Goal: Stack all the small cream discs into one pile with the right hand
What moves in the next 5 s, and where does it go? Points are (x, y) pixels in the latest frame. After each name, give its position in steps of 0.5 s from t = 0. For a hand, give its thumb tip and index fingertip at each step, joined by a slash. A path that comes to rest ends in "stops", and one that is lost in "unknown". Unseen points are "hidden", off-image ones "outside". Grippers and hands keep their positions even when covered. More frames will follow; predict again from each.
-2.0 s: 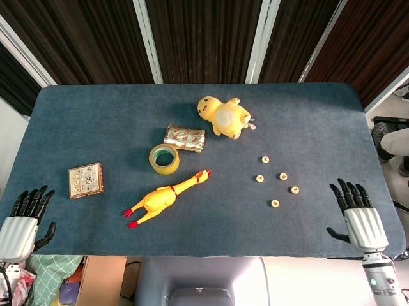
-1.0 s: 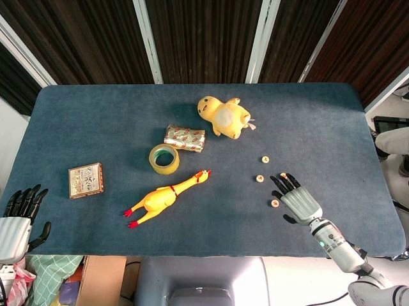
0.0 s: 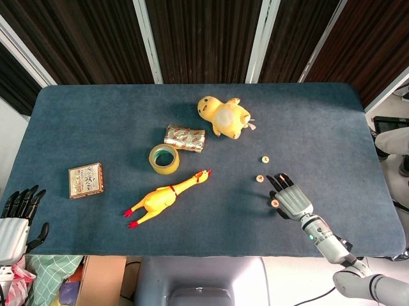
small cream disc: (275, 203) (276, 204) (288, 185) (297, 187) stops
right robot hand: (277, 208)/(271, 195) (278, 208)/(273, 196) (288, 191)/(286, 178) (297, 192)/(295, 179) (298, 193)/(296, 180) (298, 194)/(295, 181) (298, 194)/(293, 175) (294, 185)/(289, 165) (286, 182)/(282, 168) (284, 182)/(283, 170) (286, 184)/(284, 171)

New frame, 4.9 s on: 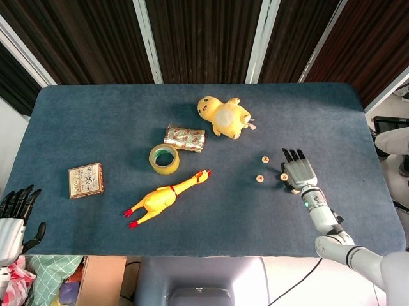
small cream disc: (284, 177) (288, 184) (299, 189) (299, 188) (298, 188) hidden (298, 188) (298, 188) (298, 188) (298, 188) hidden
small cream disc: (259, 178) (259, 178) (259, 178) (259, 178) (259, 178) (259, 178) (259, 178) (259, 178) (260, 179) (259, 178) (280, 186)
right robot hand: (285, 182)/(283, 170) (289, 189)/(286, 177) (301, 194)/(298, 181) (300, 193)/(298, 179) (300, 193)/(296, 177) (287, 184)/(283, 168) (268, 183)/(265, 169) (263, 183)/(260, 171) (261, 184)/(259, 171) (259, 184)/(258, 171) (281, 192)/(278, 178)

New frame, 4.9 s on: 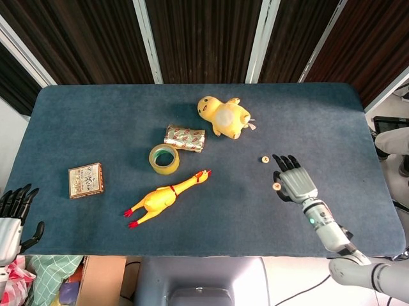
small cream disc: (277, 186) (293, 186) (301, 186) (298, 187) (298, 187) hidden (298, 187) hidden hidden hidden (298, 187)
small cream disc: (265, 159) (265, 159) (265, 159) (265, 159) (265, 159) (265, 159) (266, 160) (266, 160) (265, 161) (265, 166) (283, 188)
right robot hand: (278, 192)/(275, 178) (294, 191)/(292, 178) (302, 191)/(300, 178) (299, 184)/(296, 167) (288, 169)/(287, 151) (270, 164)/(269, 150) (264, 167)/(263, 154) (265, 166)/(264, 154) (264, 166)/(264, 154) (266, 171)/(264, 158) (285, 193)/(282, 180)

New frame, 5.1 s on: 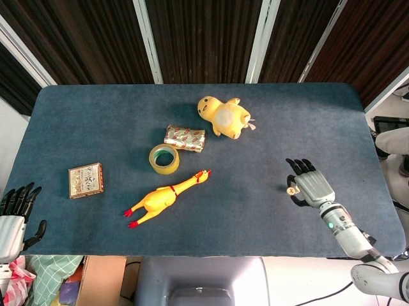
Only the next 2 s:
small cream disc: (291, 191) (306, 188) (305, 186) (301, 187) (300, 187)
right robot hand: (292, 196)/(289, 183) (307, 193)/(305, 180) (305, 191)/(304, 178) (301, 192)/(297, 176) (301, 190)/(296, 161)

